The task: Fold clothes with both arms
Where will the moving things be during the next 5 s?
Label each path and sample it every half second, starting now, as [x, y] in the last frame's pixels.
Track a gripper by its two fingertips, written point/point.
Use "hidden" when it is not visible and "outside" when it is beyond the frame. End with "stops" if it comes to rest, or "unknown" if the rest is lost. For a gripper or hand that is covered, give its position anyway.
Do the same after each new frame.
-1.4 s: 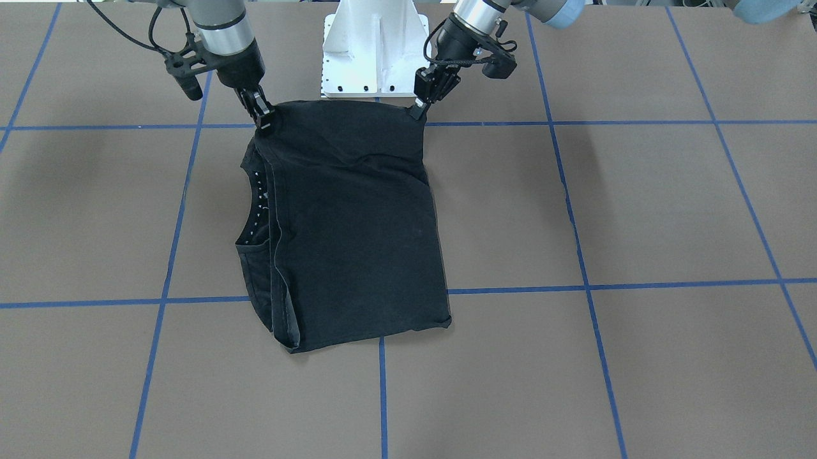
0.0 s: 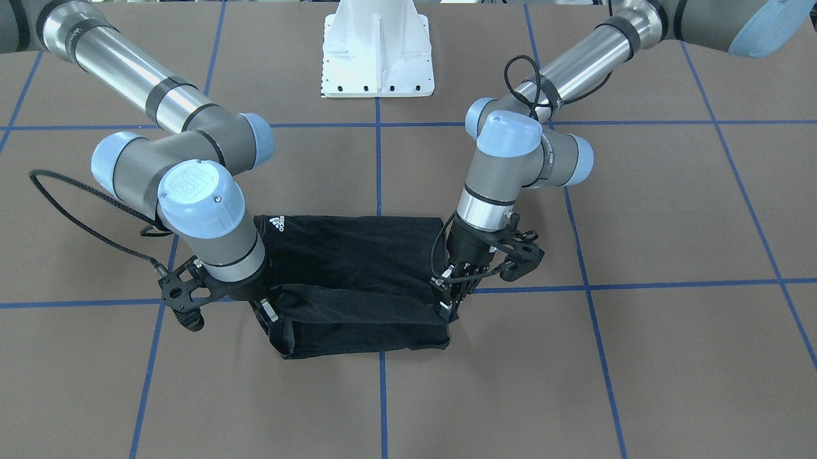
robot's left gripper: [447, 316]/[446, 317] [481, 351]/[461, 362] [484, 332]/[446, 347] [553, 295]/[510, 292] [664, 260]/[616, 248] [811, 231]/[753, 212] outside outside/[809, 182] outside/[804, 180] outside outside
robot's right gripper: [271, 313]/[269, 310] [299, 387]/[278, 359] [312, 388]/[279, 348] [246, 349]/[201, 326] [113, 298]/[56, 297] [2, 262]/outside outside outside outside outside outside

